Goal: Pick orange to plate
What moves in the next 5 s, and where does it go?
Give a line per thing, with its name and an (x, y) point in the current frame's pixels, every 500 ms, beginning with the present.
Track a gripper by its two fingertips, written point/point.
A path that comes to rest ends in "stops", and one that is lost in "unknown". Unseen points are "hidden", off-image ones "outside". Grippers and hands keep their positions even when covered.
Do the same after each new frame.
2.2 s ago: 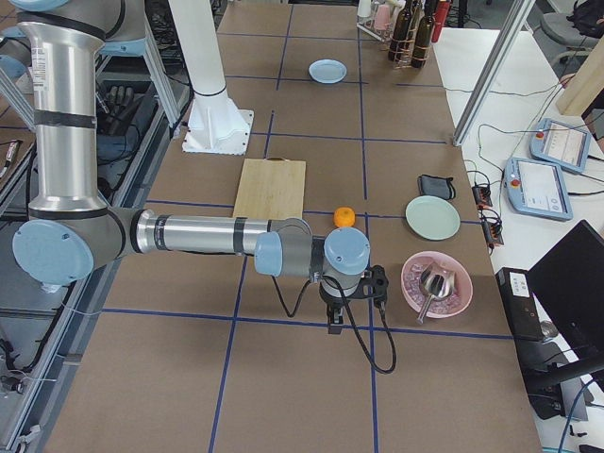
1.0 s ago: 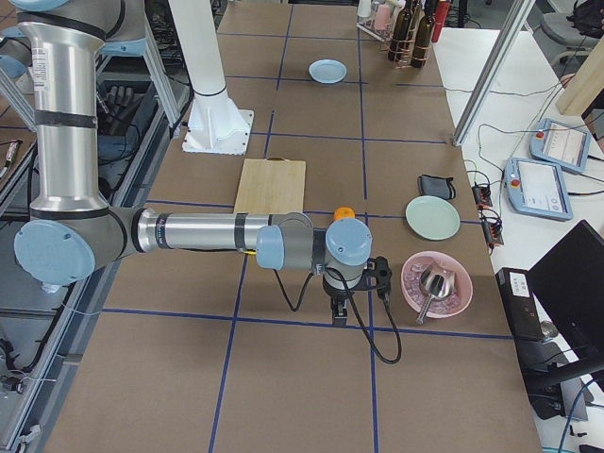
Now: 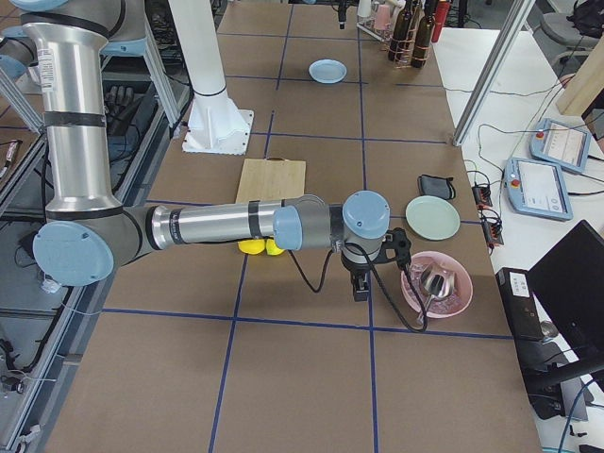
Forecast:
light blue plate: (327, 71) (327, 71) (327, 71) (331, 71) (339, 71) (348, 72) (349, 85) (343, 105) (336, 120) (330, 135) (329, 136)
robot's left gripper: (341, 29)/(340, 36) (332, 51)/(332, 58) (325, 61)/(325, 67) (324, 64)/(324, 67) (323, 64)/(323, 64) (334, 57)/(334, 57) (342, 80)/(342, 80) (325, 112)/(325, 112) (322, 122)/(322, 123) (330, 111)/(335, 115) (339, 85)/(344, 92)
robot's right gripper: (353, 259)/(358, 292) (354, 256)/(359, 289) (354, 256)/(359, 289) (354, 256)/(359, 289) (355, 255)/(360, 288) (356, 252)/(360, 285) (360, 246)/(365, 278) (360, 245)/(365, 278) (361, 245)/(365, 277) (364, 232)/(366, 264) (359, 208)/(360, 234)

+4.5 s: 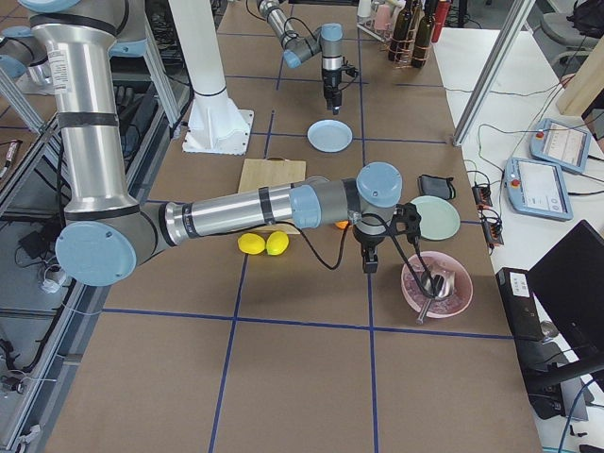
orange: (344, 218) (344, 218) (344, 218) (344, 218) (344, 218) (344, 218) (344, 218) (346, 177) (344, 143) (337, 134) (332, 133)
robot's left gripper: (331, 110)/(336, 115) (339, 84)/(344, 92) (345, 67)/(349, 75) (348, 63)/(351, 71) (348, 63)/(351, 71) (348, 63)/(351, 71) (349, 61)/(352, 69) (357, 45)/(355, 54) (359, 25)/(351, 35) (358, 11)/(349, 21) (357, 6)/(348, 16)
robot's right gripper: (363, 232)/(366, 263) (359, 207)/(360, 234) (349, 199)/(351, 222) (344, 198)/(348, 218) (343, 205)/(347, 225) (342, 210)/(345, 229) (343, 204)/(346, 220) (348, 168)/(350, 183) (341, 134)/(342, 148) (334, 127)/(335, 139) (330, 128)/(332, 140)

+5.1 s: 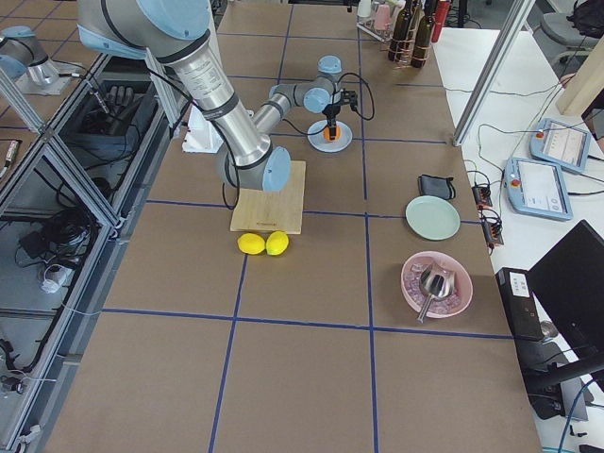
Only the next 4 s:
robot's left gripper: (357, 5)/(349, 15) (357, 5)/(349, 14) (355, 0)/(348, 10) outside/(343, 2) outside/(335, 3) stops
robot's right gripper: (330, 127)/(332, 140) (332, 119)/(335, 135) (339, 119)/(343, 134) (350, 160)/(360, 178) (351, 226)/(363, 251) (342, 274)/(350, 306) (333, 297)/(339, 331) stops

